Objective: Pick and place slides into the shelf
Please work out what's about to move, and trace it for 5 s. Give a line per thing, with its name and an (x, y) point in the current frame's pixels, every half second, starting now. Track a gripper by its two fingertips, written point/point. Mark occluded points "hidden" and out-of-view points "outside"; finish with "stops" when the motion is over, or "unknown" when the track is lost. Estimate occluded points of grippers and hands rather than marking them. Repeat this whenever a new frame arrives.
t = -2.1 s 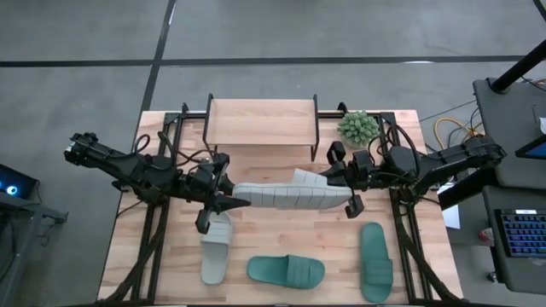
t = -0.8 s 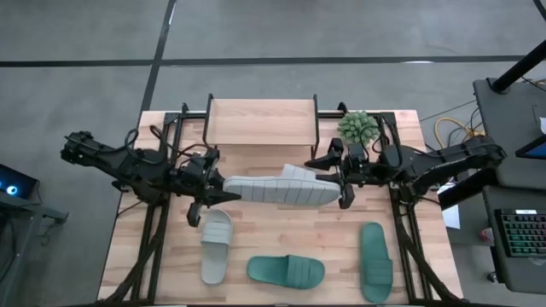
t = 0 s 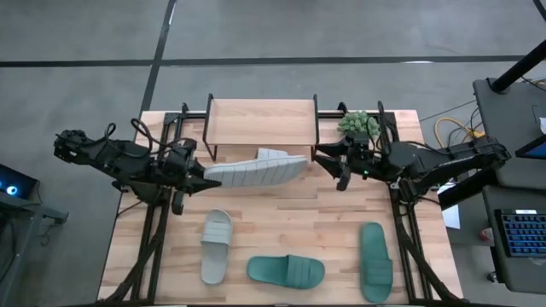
light grey slide: (257, 171) (258, 166) (257, 165) (254, 156) (249, 147) (244, 138) (240, 132) (239, 130) (241, 133) (238, 131) (232, 125)
robot's left gripper: (222, 179)/(221, 182) (225, 176)/(225, 178) (228, 176)/(228, 178) (228, 168)/(229, 170) (227, 160)/(228, 162) (222, 157)/(223, 159) (219, 151)/(220, 153) (221, 150)/(221, 152) (227, 155)/(228, 157) (225, 152)/(226, 154) (223, 142)/(223, 144)

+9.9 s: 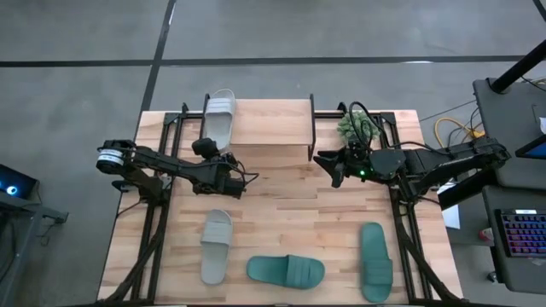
robot's left gripper: (215, 142)/(218, 148) (214, 141)/(218, 147) (215, 143)/(219, 149) (217, 143)/(221, 150) (221, 149)/(225, 156) (225, 154)/(229, 162) (232, 160)/(236, 169) (240, 162)/(243, 172) (243, 171)/(246, 181) (219, 177)/(223, 188) (220, 214)/(221, 226)
robot's right gripper: (313, 158)/(317, 153) (313, 158)/(317, 153) (313, 158)/(317, 153) (313, 158)/(317, 153) (313, 158)/(317, 153) (313, 158)/(317, 153) (313, 158)/(317, 153) (313, 158)/(317, 153) (312, 162)/(316, 157) (312, 163)/(315, 158) (308, 168)/(311, 163)

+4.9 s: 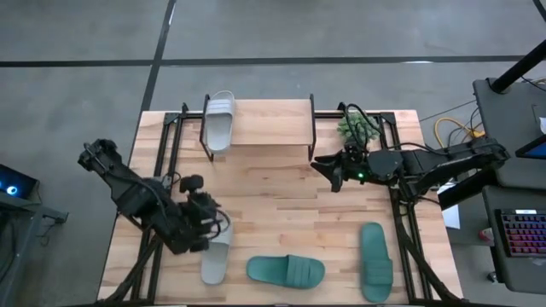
robot's left gripper: (220, 207)/(222, 219) (213, 232)/(213, 244) (206, 238)/(207, 250) (205, 244)/(205, 255) (204, 240)/(204, 251) (206, 241)/(206, 251) (206, 240)/(206, 249) (208, 237)/(207, 247) (210, 231)/(211, 241) (213, 229)/(213, 239) (215, 225)/(216, 234)
robot's right gripper: (310, 164)/(313, 160) (294, 183)/(296, 178) stops

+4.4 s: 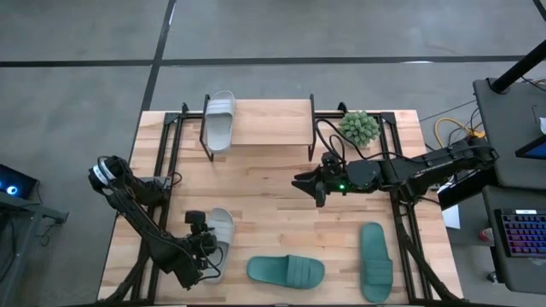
light grey slide: (217, 245) (217, 244) (217, 242) (218, 241) (214, 231) (220, 213) (224, 190) (226, 165) (228, 141) (232, 130) (237, 128)
robot's left gripper: (213, 230)/(213, 239) (215, 225)/(216, 234) (215, 229)/(215, 229) (214, 229)/(214, 229) (211, 215)/(211, 216) (215, 194)/(215, 195) (223, 172)/(223, 172) (222, 148)/(222, 148) (223, 123)/(223, 123) (226, 110)/(227, 110) (232, 107)/(232, 107)
robot's right gripper: (291, 183)/(294, 178) (291, 183)/(294, 178) (291, 183)/(294, 178) (291, 183)/(294, 178) (291, 179)/(294, 174) (292, 174)/(295, 169) (292, 172)/(296, 166) (292, 172)/(296, 166) (291, 175)/(294, 169) (294, 167)/(297, 158) (278, 173)/(280, 162)

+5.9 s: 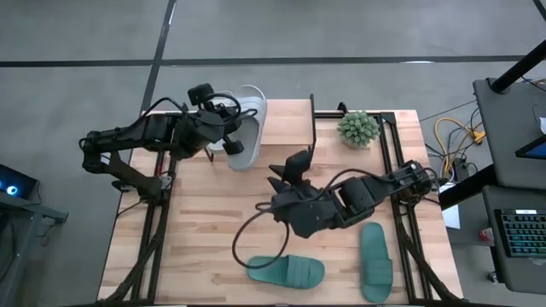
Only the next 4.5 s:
light grey slide: (246, 127) (249, 134) (253, 142) (253, 132) (254, 134) (257, 137) (258, 137) (258, 137) (261, 140) (262, 141)
robot's left gripper: (239, 107)/(239, 107) (242, 110)/(242, 110) (249, 121)/(249, 121) (248, 112)/(248, 112) (248, 112)/(248, 112) (253, 117)/(253, 117) (254, 115)/(254, 115) (255, 116)/(255, 116) (258, 119)/(258, 119) (259, 120)/(259, 120)
robot's right gripper: (269, 176)/(270, 166) (262, 174)/(261, 165) (260, 179)/(259, 170) (260, 184)/(259, 176) (255, 182)/(254, 173) (255, 178)/(254, 170) (254, 178)/(253, 169) (253, 178)/(253, 169) (252, 174)/(252, 165) (252, 173)/(252, 166)

